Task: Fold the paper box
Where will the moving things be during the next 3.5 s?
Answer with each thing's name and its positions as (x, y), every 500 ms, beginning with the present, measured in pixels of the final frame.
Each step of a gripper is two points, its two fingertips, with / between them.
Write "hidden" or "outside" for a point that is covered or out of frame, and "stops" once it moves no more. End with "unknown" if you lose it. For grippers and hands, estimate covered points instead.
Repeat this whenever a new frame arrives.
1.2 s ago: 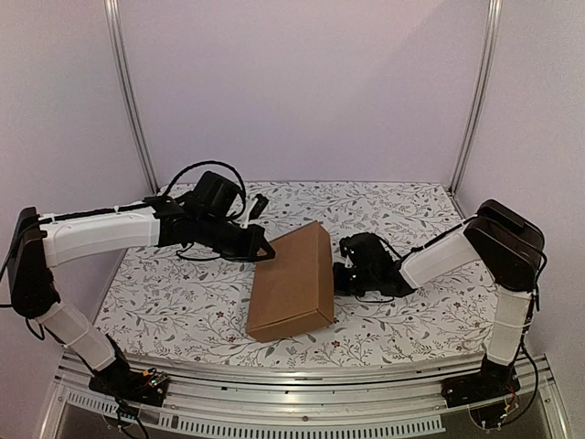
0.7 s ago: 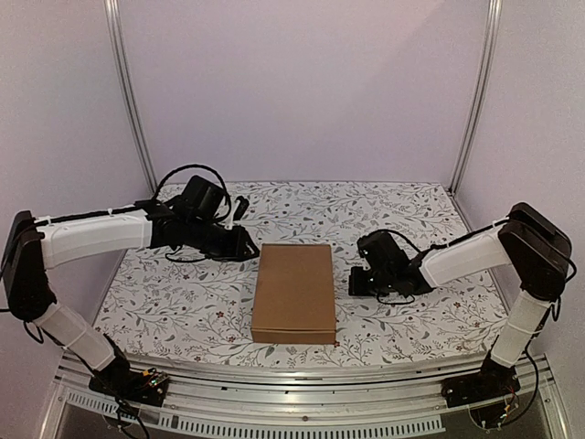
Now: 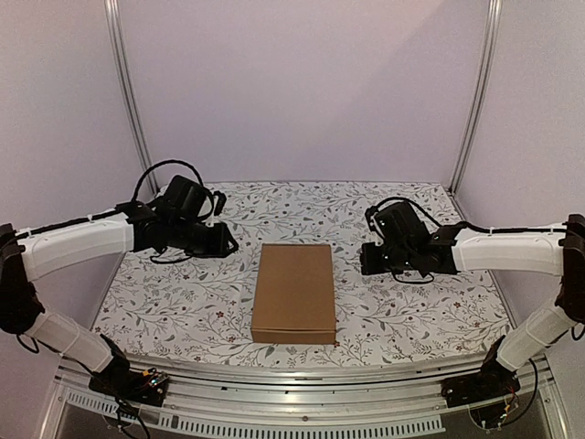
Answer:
brown cardboard box: (294, 294) (294, 294) (295, 291) (304, 277) stops
robot's left gripper: (229, 247)/(236, 247) (242, 274)/(242, 274) (258, 270)/(258, 270) (267, 256)/(267, 256) (259, 250)/(268, 249) (237, 217)/(262, 214) (198, 184)/(231, 182) (153, 187)/(185, 191)
robot's right gripper: (362, 258)/(362, 258) (346, 277)/(347, 277) (333, 268)/(333, 268) (339, 253)/(339, 253) (341, 248)/(349, 248) (356, 210)/(392, 208) (402, 190)/(442, 189) (451, 185)/(491, 189)

